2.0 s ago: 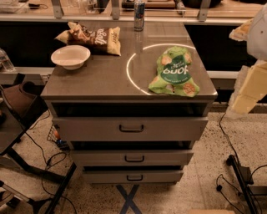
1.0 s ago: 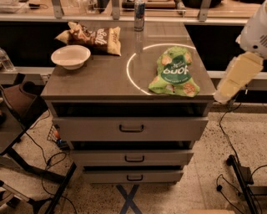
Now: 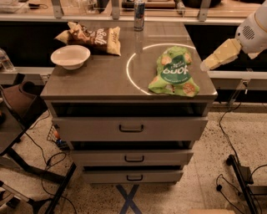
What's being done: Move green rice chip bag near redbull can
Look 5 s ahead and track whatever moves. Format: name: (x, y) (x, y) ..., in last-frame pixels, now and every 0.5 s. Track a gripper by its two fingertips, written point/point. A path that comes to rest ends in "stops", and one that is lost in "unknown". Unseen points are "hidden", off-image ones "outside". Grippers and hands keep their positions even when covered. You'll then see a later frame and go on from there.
green rice chip bag: (174, 73) (174, 73) (174, 73) (174, 73) (174, 73) (174, 72) (174, 72) (174, 71) (174, 70) (174, 70) (175, 62)
robot gripper with yellow fingers: (203, 67)/(252, 57) (198, 66)/(247, 56) (185, 59)/(232, 51) (172, 59)/(218, 53) (167, 63)/(207, 57) (166, 69)/(198, 62) (165, 72)/(187, 67) (165, 72)/(179, 69) (164, 73)/(177, 69) (164, 73)/(177, 69) (167, 65)/(179, 61)

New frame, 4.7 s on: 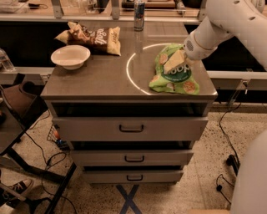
green rice chip bag: (174, 70) (176, 58) (176, 44) (178, 36) (175, 33) (169, 32) (163, 27) (160, 25) (160, 25) (157, 27) (156, 28)
robot gripper with yellow fingers: (164, 73)/(177, 69) (168, 60)/(180, 57) (169, 46)/(181, 43) (171, 38)/(183, 35) (170, 34)/(181, 31) (165, 30)/(175, 28) (161, 23)/(170, 23) (159, 19)/(167, 19) (159, 20)/(167, 20) (156, 21)/(164, 21) (154, 21)/(162, 21)

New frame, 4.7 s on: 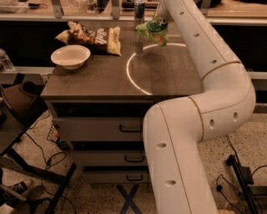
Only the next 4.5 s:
green rice chip bag: (156, 28) (155, 29) (154, 29) (156, 30) (162, 29) (169, 29) (170, 28) (166, 29) (158, 29) (154, 29)
robot gripper with yellow fingers: (155, 21)/(163, 21) (153, 22)/(161, 22) (151, 22)/(160, 22) (149, 22)/(161, 22) (145, 20)/(169, 22) (140, 18)/(178, 21) (137, 17)/(180, 21) (129, 16)/(174, 19) (122, 17)/(167, 17) (122, 18)/(164, 16)

